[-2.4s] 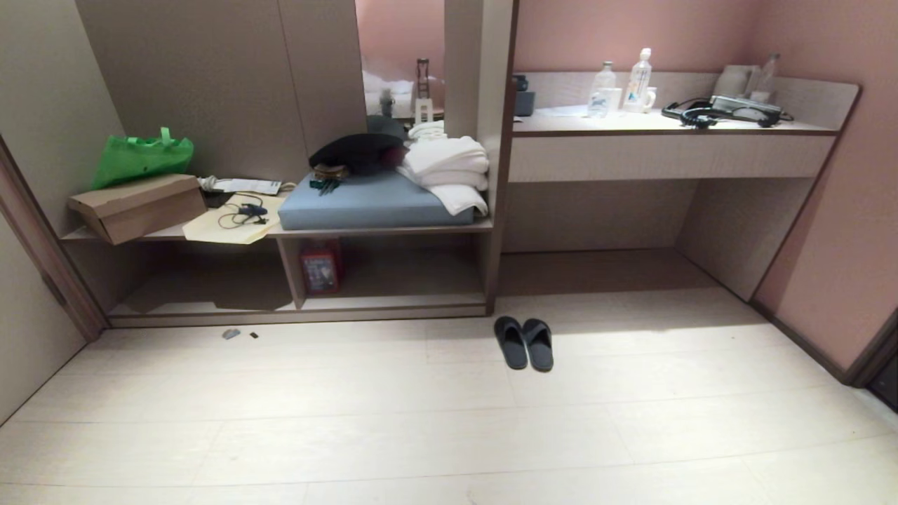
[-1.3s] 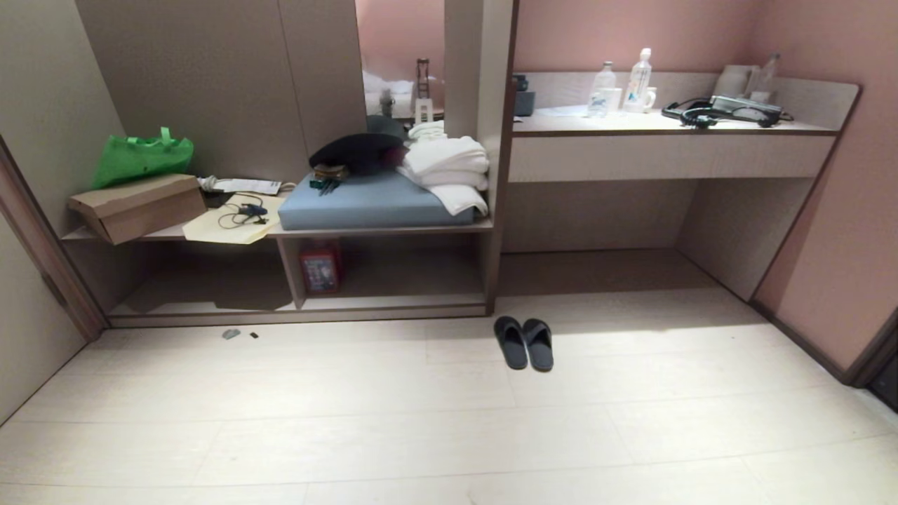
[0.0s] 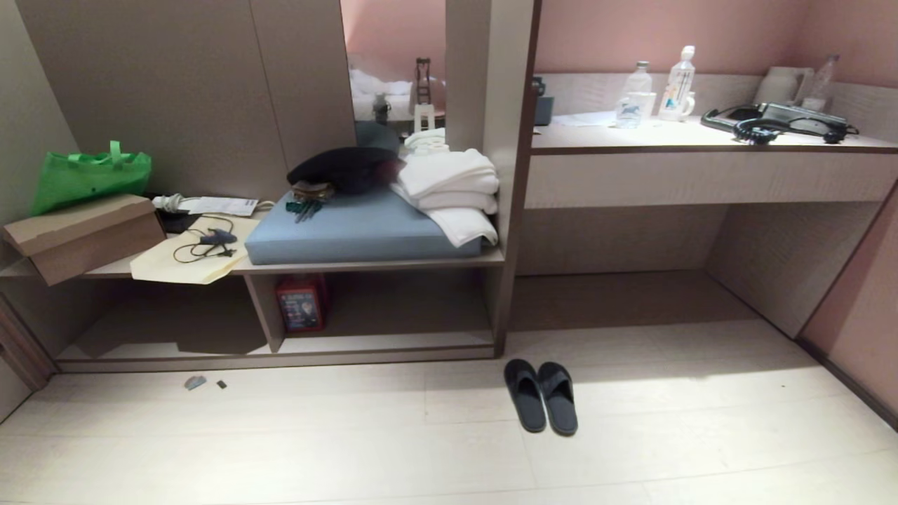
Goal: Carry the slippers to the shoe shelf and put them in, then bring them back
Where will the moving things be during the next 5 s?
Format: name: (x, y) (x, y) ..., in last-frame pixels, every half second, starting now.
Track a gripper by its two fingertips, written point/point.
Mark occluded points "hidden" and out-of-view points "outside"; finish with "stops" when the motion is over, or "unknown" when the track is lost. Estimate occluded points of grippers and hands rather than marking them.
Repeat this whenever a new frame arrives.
dark slipper: (525, 396) (533, 425) (541, 454) (547, 477) (550, 486) (551, 486) (551, 477) (553, 461) (554, 443) (556, 424) (558, 405)
dark slipper: (558, 398) (568, 428) (579, 458) (589, 481) (593, 490) (595, 491) (595, 482) (596, 467) (597, 448) (600, 429) (604, 411)

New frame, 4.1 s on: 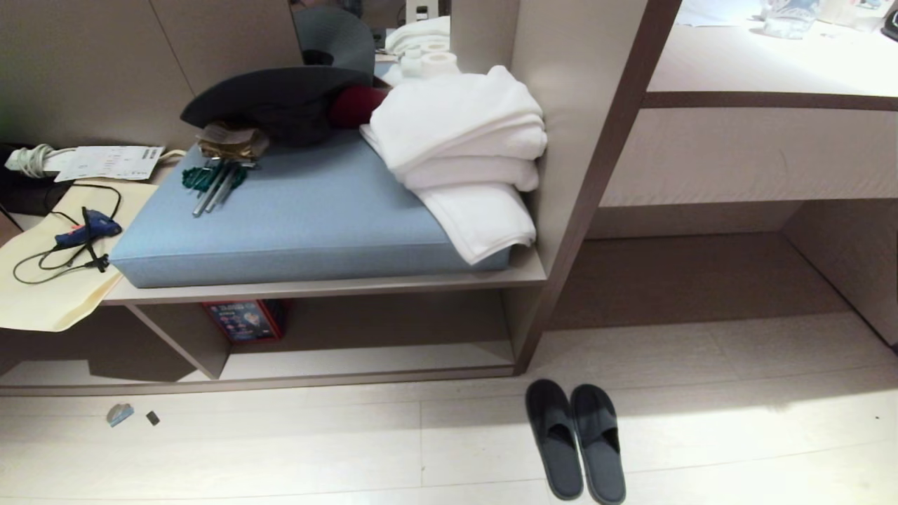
dark slipper: (554, 438) (557, 419) (559, 400) (563, 382) (568, 365) (576, 347) (585, 330) (597, 314) (612, 298) (619, 291) (620, 290)
dark slipper: (598, 443) (601, 424) (605, 406) (611, 387) (619, 370) (630, 354) (642, 337) (658, 322) (678, 307) (686, 301) (688, 300)
robot's right gripper: outside outside outside outside outside outside outside outside outside outside (844, 417)/(846, 416)

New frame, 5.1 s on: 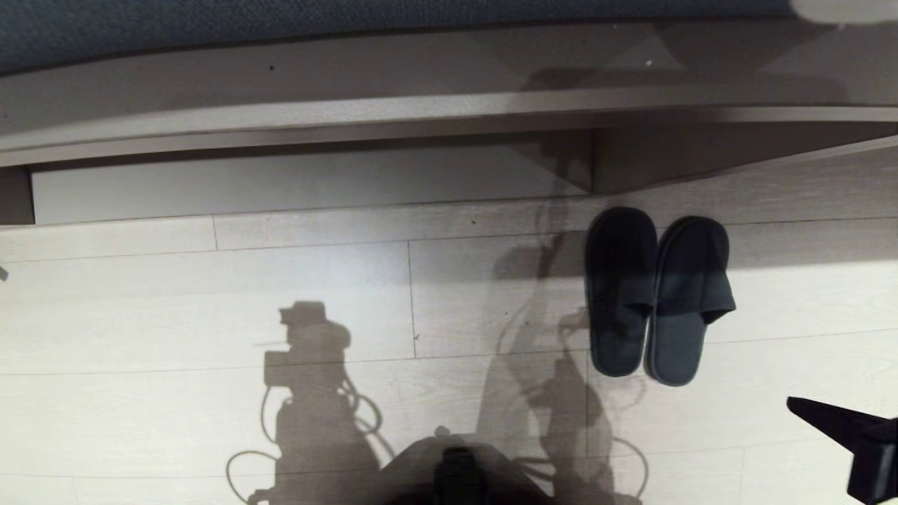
robot's right gripper: (793, 399)/(795, 399) (696, 367)/(698, 367) (657, 340)/(701, 337) (658, 339)/(725, 340) (645, 337)/(713, 339) (643, 316)/(711, 318) (641, 311)/(709, 312) (633, 307)/(700, 308) (629, 295)/(695, 297) (629, 289)/(694, 290) (635, 286)/(680, 287)

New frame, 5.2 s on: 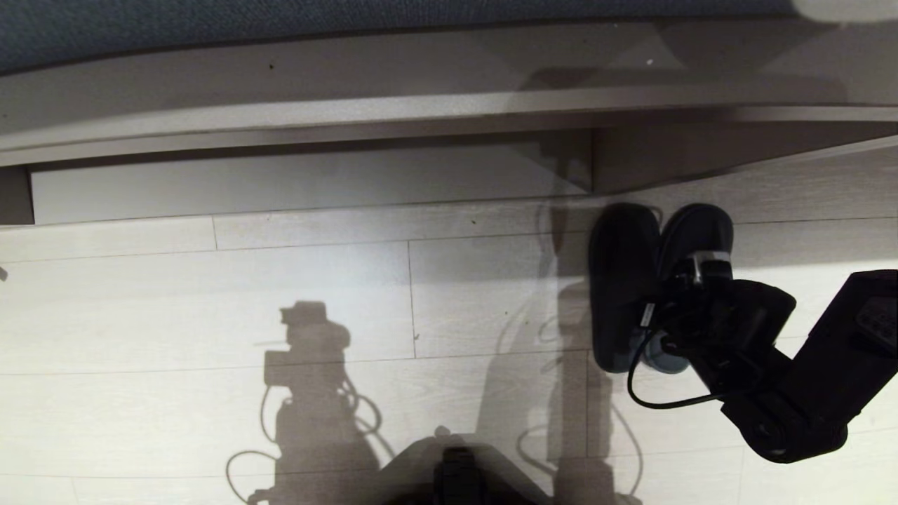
dark slipper: (623, 288) (630, 289) (641, 291) (660, 294) (686, 302) (720, 305) stops
dark slipper: (688, 289) (691, 292) (703, 288) (731, 282) (765, 285) (793, 288) stops
robot's right gripper: (641, 282)/(673, 283) (657, 285)/(659, 285) (664, 282)/(666, 282) (683, 273)/(685, 273) (717, 279)/(720, 279) (751, 285)/(754, 285) stops

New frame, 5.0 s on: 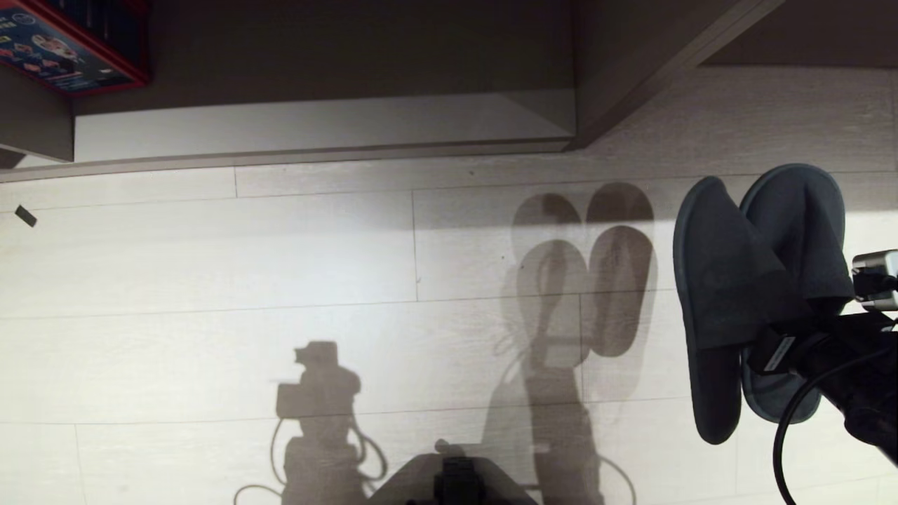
dark slipper: (721, 306) (717, 307) (785, 311) (858, 315) hidden (887, 491) (885, 494) (884, 497) stops
dark slipper: (790, 292) (786, 293) hidden hidden hidden hidden hidden hidden hidden (897, 494) (897, 494)
robot's right gripper: (749, 286)/(752, 286) (746, 287)/(749, 287) (770, 268)/(773, 268) (895, 280)/outside outside outside outside stops

